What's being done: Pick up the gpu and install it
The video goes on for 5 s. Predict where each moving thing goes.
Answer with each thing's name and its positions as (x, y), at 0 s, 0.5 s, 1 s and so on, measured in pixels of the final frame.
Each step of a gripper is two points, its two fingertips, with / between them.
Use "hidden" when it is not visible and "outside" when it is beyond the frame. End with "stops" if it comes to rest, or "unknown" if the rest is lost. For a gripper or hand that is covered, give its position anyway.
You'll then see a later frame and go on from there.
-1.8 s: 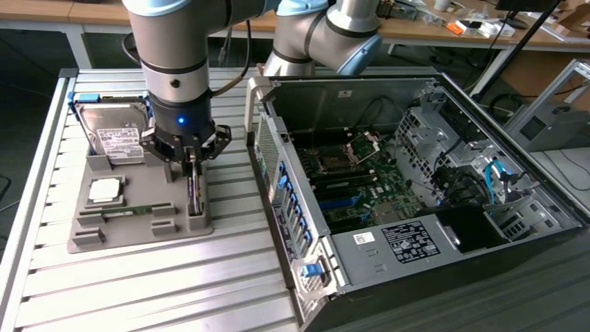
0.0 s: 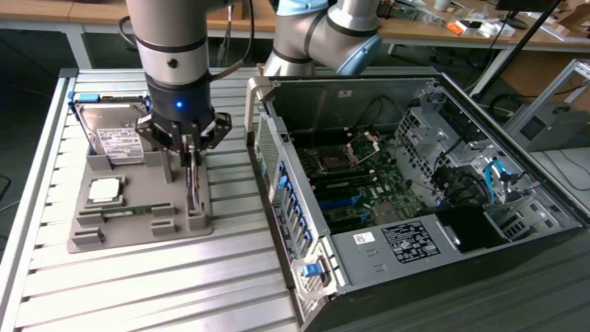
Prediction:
graphics card: (192, 172) (191, 169) (190, 166) (190, 164) (189, 161) (189, 158) (189, 154) (188, 151) (188, 147) (187, 142) (186, 137)
gripper: (195, 160)/(184, 161) (195, 157)/(184, 158) (195, 154)/(184, 155) (195, 152)/(183, 152) (194, 149)/(183, 149) (194, 145)/(183, 145) (194, 141)/(182, 142) (193, 137)/(182, 138) (193, 134)/(181, 134) (193, 130)/(181, 130) (192, 126)/(180, 126)

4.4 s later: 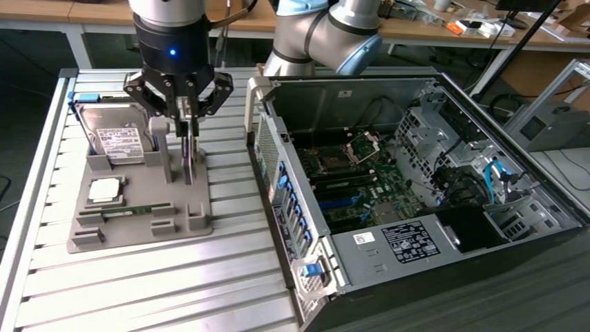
graphics card: (187, 143) (187, 138) (186, 134) (186, 129) (186, 124) (186, 119) (185, 112) (184, 105) (184, 97) (182, 89) (181, 80)
gripper: (193, 130)/(181, 131) (193, 127)/(180, 127) (192, 122)/(180, 122) (192, 118)/(179, 118) (191, 112)/(179, 112) (191, 106)/(178, 107) (191, 100)/(177, 100) (190, 94)/(177, 94) (189, 86)/(176, 86) (189, 78)/(175, 78) (188, 70)/(174, 69)

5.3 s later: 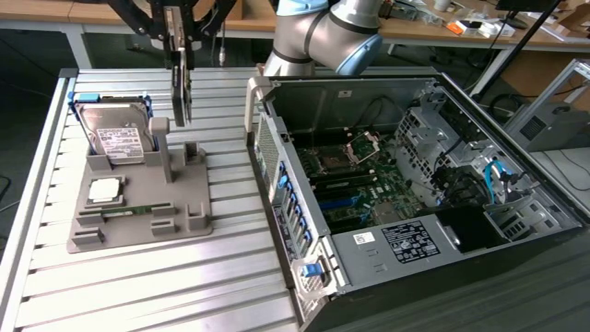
graphics card: (181, 74) (180, 67) (179, 62) (179, 60) (179, 60) (180, 62) (182, 64) (184, 67) (186, 69) (188, 71) (190, 73)
gripper: (188, 63)/(173, 63) (187, 56)/(172, 55) (187, 50)/(172, 49) (187, 50)/(171, 49) (187, 49)/(171, 49) (187, 51)/(172, 50) (188, 54)/(172, 54) (189, 57)/(174, 57) (192, 60)/(177, 59) (195, 62)/(179, 61) (197, 63)/(181, 63)

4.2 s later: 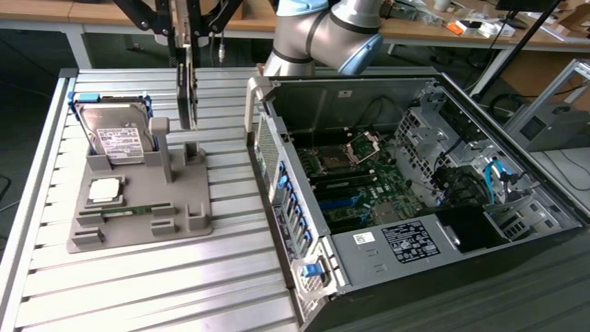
graphics card: (186, 70) (189, 72) (191, 74) (193, 76) (197, 78) (201, 79) (206, 80) (210, 80) (216, 81) (222, 81) (228, 82)
gripper: (193, 61)/(178, 60) (196, 62)/(180, 62) (199, 64)/(183, 64) (201, 66)/(185, 66) (205, 69)/(189, 68) (208, 70)/(192, 70) (212, 71)/(196, 70) (216, 71)/(201, 71) (222, 71)/(207, 71) (227, 72)/(212, 71) (233, 72)/(218, 72)

